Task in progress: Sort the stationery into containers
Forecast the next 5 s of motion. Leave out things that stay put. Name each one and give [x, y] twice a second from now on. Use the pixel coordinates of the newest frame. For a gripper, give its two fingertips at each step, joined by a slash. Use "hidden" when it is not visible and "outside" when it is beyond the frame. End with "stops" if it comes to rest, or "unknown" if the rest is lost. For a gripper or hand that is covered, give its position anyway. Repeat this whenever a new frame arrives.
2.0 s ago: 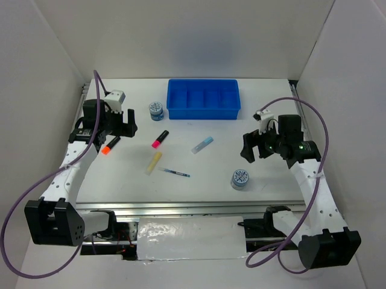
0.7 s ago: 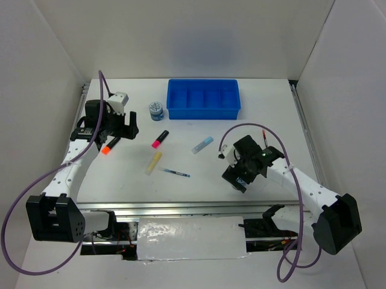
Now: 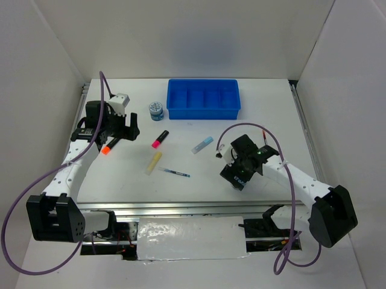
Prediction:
blue jar with patterned lid: [240, 179] [239, 179] [246, 153] [256, 135] [254, 128] [253, 128] [253, 127] [254, 124] [257, 108] [236, 66] [229, 86]
robot's left gripper: [121, 127]/[139, 131] [121, 127]/[139, 131] [121, 127]/[140, 132] [123, 130]/[141, 134] [123, 130]/[141, 134] [124, 129]/[141, 133] [124, 127]/[142, 132] [125, 128]/[143, 132] [126, 128]/[143, 132] [126, 126]/[143, 130] [128, 126]/[145, 130]
robot's right gripper: [236, 186]/[245, 172] [237, 184]/[245, 172] [244, 158]/[255, 150] [254, 136]/[266, 132] [251, 129]/[262, 126] [247, 127]/[260, 124] [248, 127]/[261, 124] [249, 126]/[261, 124] [252, 110]/[264, 108] [232, 65]/[245, 61] [224, 85]/[236, 82]

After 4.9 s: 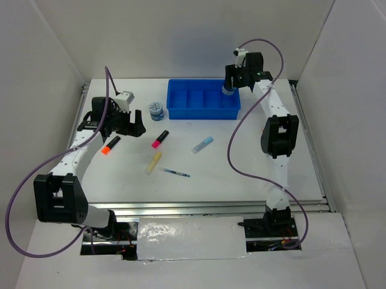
blue jar with patterned lid: [156, 111] [156, 111] [156, 111] [156, 111] [156, 111] [156, 111] [159, 111] [161, 111] [158, 111] [157, 106] [192, 84]
robot's left gripper: [128, 126]/[145, 130] [129, 127]/[145, 131] [131, 128]/[147, 131] [130, 128]/[146, 131] [127, 122]/[143, 125] [141, 105]/[152, 112] [149, 107]/[159, 115] [153, 104]/[162, 113] [155, 105]/[163, 112] [143, 103]/[152, 109] [170, 75]/[180, 84]
robot's right gripper: [224, 85]/[236, 82] [223, 86]/[235, 84] [222, 86]/[234, 84] [220, 89]/[233, 87] [220, 83]/[235, 80] [233, 67]/[249, 64] [238, 83]/[254, 81] [238, 83]/[253, 82] [238, 86]/[252, 84] [237, 91]/[251, 89] [247, 94]/[262, 95]

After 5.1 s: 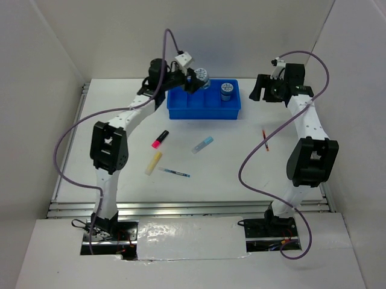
blue jar with patterned lid: [202, 78] [217, 87] [229, 93] [229, 93] [229, 95] [229, 96] [230, 102] stops
robot's left gripper: [195, 73]/[204, 82] [217, 84]/[226, 93] [225, 88]/[234, 97] [223, 88]/[233, 97] [223, 91]/[233, 100] [224, 91]/[233, 100] [223, 88]/[234, 99] [190, 63]/[206, 71] [119, 102]/[137, 102] [107, 114]/[125, 113] [107, 112]/[124, 110]
robot's right gripper: [250, 97]/[265, 97] [255, 102]/[269, 103] [257, 105]/[270, 107] [258, 106]/[271, 108] [258, 106]/[271, 108] [258, 106]/[271, 108] [258, 106]/[271, 108] [265, 114]/[275, 116] [258, 135]/[266, 136] [263, 139]/[268, 139] [264, 140]/[264, 140]

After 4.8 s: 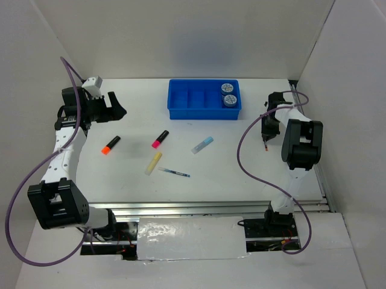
thin red pen: [265, 138] [252, 126] [228, 105] [213, 92] [210, 100] [210, 100] [210, 100] [210, 100] [210, 100] [210, 100] hidden
thin blue pen: [174, 172] [174, 172] [174, 172] [174, 172] [174, 172] [174, 172] [174, 172] [174, 172] [174, 172] [178, 172] [190, 143]
robot's left gripper: [108, 113]/[125, 111] [109, 114]/[125, 112] [112, 118]/[127, 115] [112, 121]/[127, 118] [110, 121]/[126, 119] [106, 119]/[121, 117] [102, 121]/[118, 120] stops
robot's right gripper: [264, 140]/[266, 140] [252, 126]/[252, 126] [215, 81]/[215, 81] [212, 93]/[212, 93] [207, 92]/[214, 92] [180, 143]/[183, 137] [179, 168]/[182, 161] [173, 176]/[176, 170] [173, 173]/[175, 169] [177, 174]/[177, 174] [188, 139]/[188, 139]

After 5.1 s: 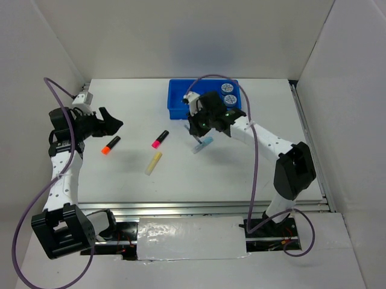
thin blue pen: [193, 134] [214, 84] [213, 91] [213, 93] [213, 98] hidden hidden hidden [213, 101] stops
orange-capped black highlighter: [111, 145] [111, 145] [111, 145] [111, 145] [111, 145] [111, 145] [111, 145] [116, 144] [140, 142] [151, 149] [156, 152]
robot's left gripper: [107, 122]/[122, 122] [109, 119]/[126, 118] [109, 120]/[126, 118] [107, 121]/[125, 119] [101, 130]/[118, 128] [96, 146]/[111, 146] [103, 150]/[110, 150] [110, 149]/[115, 149] [137, 145]/[141, 146] [146, 154]/[148, 155] [150, 157]/[153, 158]
robot's right gripper: [191, 132]/[191, 132] [213, 83]/[213, 83] [213, 91]/[214, 91] [213, 93]/[214, 93] [206, 94]/[216, 94] [206, 89]/[217, 84] [205, 113]/[214, 105] [184, 128]/[189, 115] [167, 140]/[166, 124] [161, 155]/[154, 142] [158, 155]/[156, 152]

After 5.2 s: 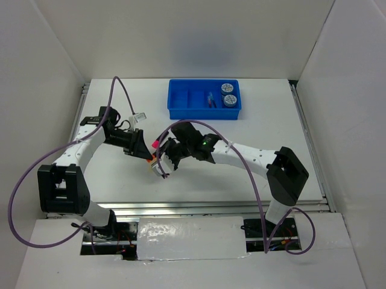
orange-capped black highlighter: [157, 154] [176, 133] [198, 80] [194, 97] [195, 102] stops
pink-capped black highlighter: [160, 139] [160, 139] [160, 139] [160, 139] [160, 139] [160, 139] [160, 139] [163, 135] [173, 135] [181, 151] [183, 157]
robot's left gripper: [150, 158]/[153, 158] [124, 131]/[137, 134] [106, 115]/[124, 115] [110, 123]/[127, 123] [129, 132]/[143, 135] [148, 139]/[158, 143] [152, 140]/[162, 144] [155, 141]/[161, 143] [171, 135]/[174, 137] [177, 155]/[179, 156] [180, 159]/[181, 160]
robot's right gripper: [158, 154]/[156, 152] [174, 142]/[173, 139] [200, 80]/[202, 79] [194, 97]/[197, 97] [191, 96]/[201, 98] [198, 87]/[209, 88] [213, 95]/[223, 94] [210, 107]/[220, 99] [200, 147]/[201, 131] [191, 159]/[186, 146] [189, 159]/[185, 150]

